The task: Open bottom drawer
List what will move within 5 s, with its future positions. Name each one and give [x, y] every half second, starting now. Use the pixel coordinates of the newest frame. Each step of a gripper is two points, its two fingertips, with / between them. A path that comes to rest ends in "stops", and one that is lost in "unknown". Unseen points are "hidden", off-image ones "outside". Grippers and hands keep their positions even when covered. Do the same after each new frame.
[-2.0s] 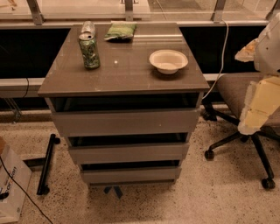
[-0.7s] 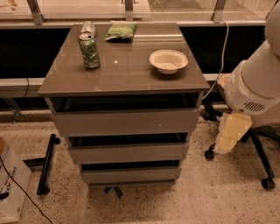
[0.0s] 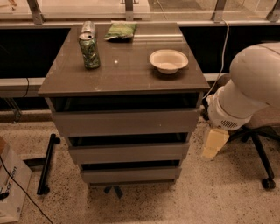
robot gripper with yellow fingers: [208, 99]/[207, 157] [205, 102]/[204, 159] [192, 116]/[189, 169] [181, 133]/[175, 182] [176, 148]/[168, 193] [172, 156]/[164, 198] [170, 157]/[161, 199] [165, 159]/[157, 198] [164, 160]/[157, 195] [163, 160]/[156, 193] [163, 162]/[157, 194]

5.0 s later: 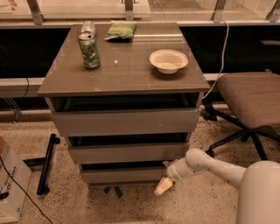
robot gripper with yellow fingers: [163, 162]/[157, 194] [160, 162]/[154, 192] [158, 162]/[151, 189] [157, 163]/[151, 189] [157, 163]/[151, 189] [156, 164]/[150, 187] [154, 170]/[149, 183] [155, 173]/[148, 188] [156, 175]/[147, 193] [156, 175]/[148, 192] [155, 175]/[150, 185]

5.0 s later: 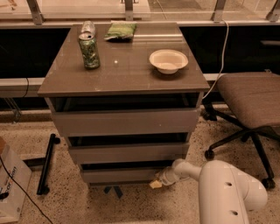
robot gripper with yellow fingers: [155, 175]/[150, 185] [157, 179]/[154, 186] [157, 180]/[154, 186] [156, 176]/[153, 181] [158, 170]/[155, 177] [161, 166]/[154, 182] [164, 161]/[152, 188] [164, 161]/[152, 188] [162, 162]/[152, 184] [159, 164]/[153, 179] [159, 163]/[150, 183]

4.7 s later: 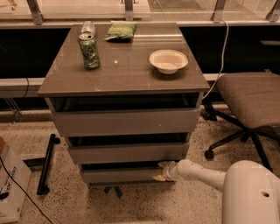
grey bottom drawer: [131, 174] [131, 174] [131, 174] [130, 175] [130, 175] [130, 176] [130, 177] [130, 177] [130, 177] [130, 180] [130, 183]
robot gripper with yellow fingers: [158, 164]/[154, 177] [159, 163]/[148, 186] [160, 163]/[146, 190] [159, 164]/[148, 183] [157, 166]/[150, 179] [157, 166]/[150, 177] [156, 167]/[148, 184] [157, 166]/[146, 192] [163, 168]/[150, 196] [165, 175]/[155, 194] [164, 180]/[158, 192]

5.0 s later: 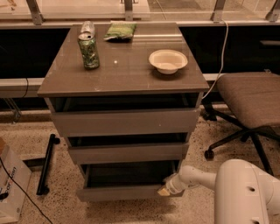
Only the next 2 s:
grey bottom drawer: [130, 183] [130, 185] [131, 187] [131, 191] [131, 196]
robot gripper with yellow fingers: [164, 180]/[158, 192] [164, 182]/[158, 195] [165, 186]/[157, 204] [168, 192]/[155, 215] [171, 200]/[156, 222]

